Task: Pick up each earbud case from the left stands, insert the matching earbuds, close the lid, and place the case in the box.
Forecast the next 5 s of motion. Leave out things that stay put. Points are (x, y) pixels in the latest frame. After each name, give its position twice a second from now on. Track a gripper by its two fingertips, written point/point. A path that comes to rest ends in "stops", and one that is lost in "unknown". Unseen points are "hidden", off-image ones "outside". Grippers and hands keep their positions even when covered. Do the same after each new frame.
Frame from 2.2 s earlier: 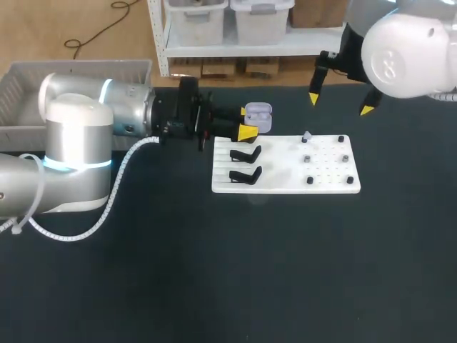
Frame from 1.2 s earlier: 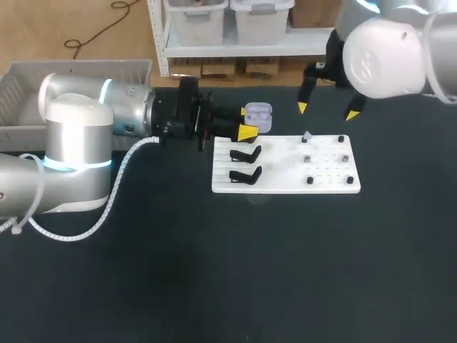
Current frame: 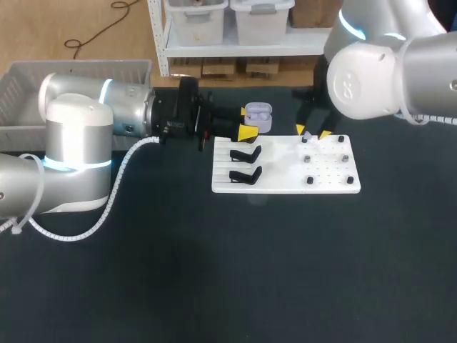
lavender earbud: (307, 136) (307, 136) (307, 136) (308, 136) (309, 134) (319, 102) (296, 86) (277, 90) (265, 97) (260, 95) (258, 98)
robot's right gripper: (302, 134)/(318, 137) (303, 137)/(315, 139) (303, 137)/(315, 140) (305, 139)/(313, 141) (306, 136)/(313, 138) (316, 106)/(323, 106) (297, 84)/(305, 83) (269, 98)/(276, 96) (259, 102)/(267, 100) (259, 99)/(267, 98) (255, 101)/(263, 100)

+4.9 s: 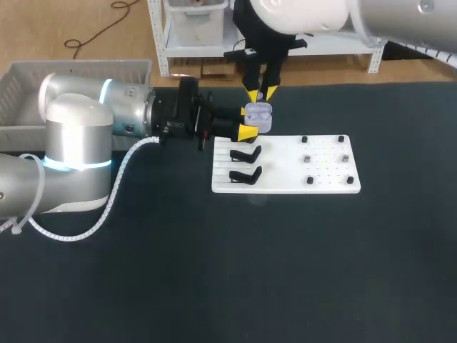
lavender earbud: (258, 97) (255, 104) (256, 110) (257, 114) (256, 113) (253, 114) (253, 115) (253, 116) (253, 116) (253, 116) hidden
robot's right gripper: (255, 100)/(263, 99) (251, 106)/(259, 103) (253, 112)/(261, 110) (254, 117)/(262, 115) (253, 115)/(261, 113) (250, 116)/(258, 114) (244, 116)/(260, 112) (240, 100)/(285, 95) (258, 89)/(303, 97) (260, 108)/(305, 114) (261, 103)/(307, 109)

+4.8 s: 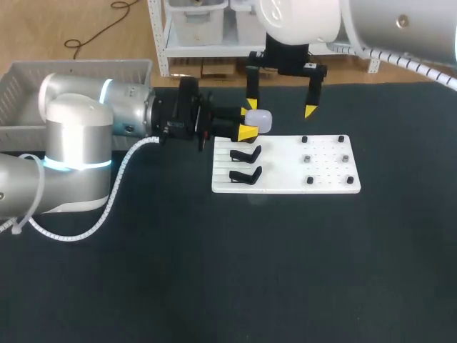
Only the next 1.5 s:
lavender earbud case: (258, 121) (248, 113) (228, 100) (178, 73)
robot's left gripper: (258, 121)/(257, 129) (258, 121)/(257, 129) (228, 101)/(229, 107) (157, 74)/(161, 80)
robot's right gripper: (260, 111)/(305, 116) (262, 79)/(312, 82) (275, 81)/(323, 83) (281, 84)/(327, 87)

